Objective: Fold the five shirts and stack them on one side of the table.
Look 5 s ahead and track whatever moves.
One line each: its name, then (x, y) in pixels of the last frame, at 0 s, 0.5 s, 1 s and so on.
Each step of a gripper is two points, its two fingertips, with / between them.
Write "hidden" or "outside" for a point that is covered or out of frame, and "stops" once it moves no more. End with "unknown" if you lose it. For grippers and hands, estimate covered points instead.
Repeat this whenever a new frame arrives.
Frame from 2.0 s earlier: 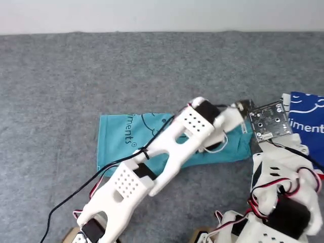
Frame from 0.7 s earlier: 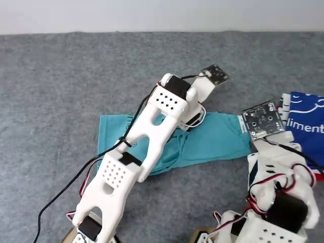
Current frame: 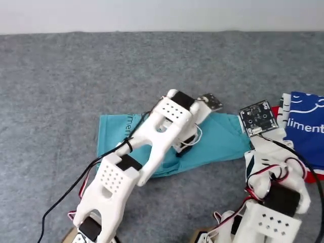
teal printed shirt: (172, 143) (172, 143) (172, 143) (172, 143) (172, 143) (157, 143) (155, 142) (182, 143) (189, 142) (190, 142) (192, 142)
left gripper: (178, 155)/(174, 152) (158, 125)/(154, 122) (112, 126)/(96, 124) (116, 142)/(95, 140) (117, 147)/(104, 144) (98, 142)/(94, 141) (108, 127)/(104, 126) (168, 130)/(164, 128) (177, 127)/(173, 124) (173, 121)/(170, 118) (175, 122)/(171, 119)
right gripper: (255, 162)/(260, 160) (243, 150)/(248, 148) (241, 151)/(246, 149) (248, 153)/(253, 152) (257, 157)/(261, 157) (262, 145)/(267, 145) (262, 145)/(267, 145) (270, 146)/(274, 146) stops

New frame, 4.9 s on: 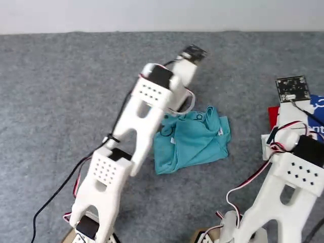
teal printed shirt: (191, 141) (194, 143) (197, 145) (197, 145) (197, 145) (197, 145) (194, 144) (192, 144) (193, 143) (195, 142) (195, 142)
left gripper: (171, 117)/(167, 114) (195, 142)/(191, 139) (206, 144)/(202, 141) (194, 138)/(191, 135) (207, 163)/(204, 159) (190, 137)/(187, 134) (163, 133)/(159, 131) (159, 113)/(155, 110) (123, 102)/(119, 100) (92, 99)/(87, 98) (86, 99)/(81, 98)
right gripper: (272, 146)/(276, 146) (272, 146)/(276, 146) (273, 146)/(277, 146) (273, 146)/(277, 146) (273, 146)/(277, 146) (273, 146)/(277, 146) (273, 146)/(277, 146) (263, 145)/(268, 145) (236, 139)/(241, 137) (227, 134)/(232, 132) (215, 137)/(227, 135)

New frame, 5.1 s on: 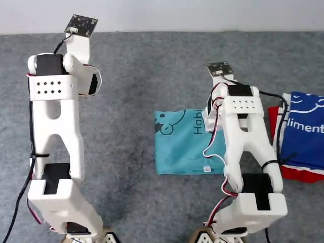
teal printed shirt: (195, 142) (195, 142) (205, 134) (215, 126) (217, 125) (217, 125) (217, 124) (220, 124) (238, 122) (277, 120) (304, 123)
right gripper: (213, 138)/(226, 136) (213, 142)/(225, 142) (225, 130)/(235, 127) (238, 118)/(246, 112) (231, 117)/(241, 115) (219, 119)/(233, 121) (214, 122)/(224, 125) (217, 123)/(222, 124) (238, 123)/(242, 125) (285, 122)/(289, 123) (313, 127)/(316, 128)

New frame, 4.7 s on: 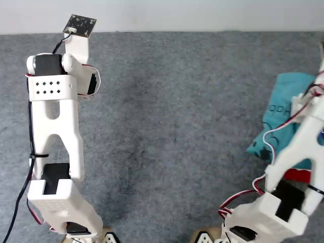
teal printed shirt: (294, 124) (311, 123) (314, 127) (313, 130) stops
left gripper: (85, 99)/(80, 98) (85, 99)/(80, 98) (85, 100)/(81, 99) (86, 101)/(81, 100) (85, 102)/(81, 101) (85, 102)/(80, 101) (85, 98)/(80, 97) (94, 108)/(90, 107) (93, 114)/(89, 114) (100, 119)/(90, 123) (106, 131)/(98, 134)
right gripper: (303, 125)/(307, 126) (320, 128)/(321, 129) outside (305, 146)/(310, 147) outside outside outside outside (279, 121)/(283, 122) (244, 142)/(249, 142) (226, 154)/(230, 153)

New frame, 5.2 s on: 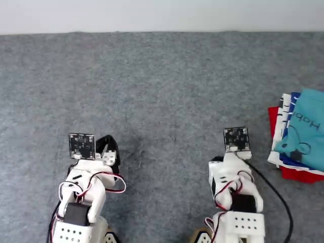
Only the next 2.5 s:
left gripper: (108, 136)/(101, 139) (106, 146)/(100, 148) (104, 155)/(99, 156) (102, 163)/(98, 163) stops
right gripper: (219, 158)/(223, 158) (217, 166)/(222, 165) (216, 173)/(220, 172) (215, 178)/(219, 177) stops

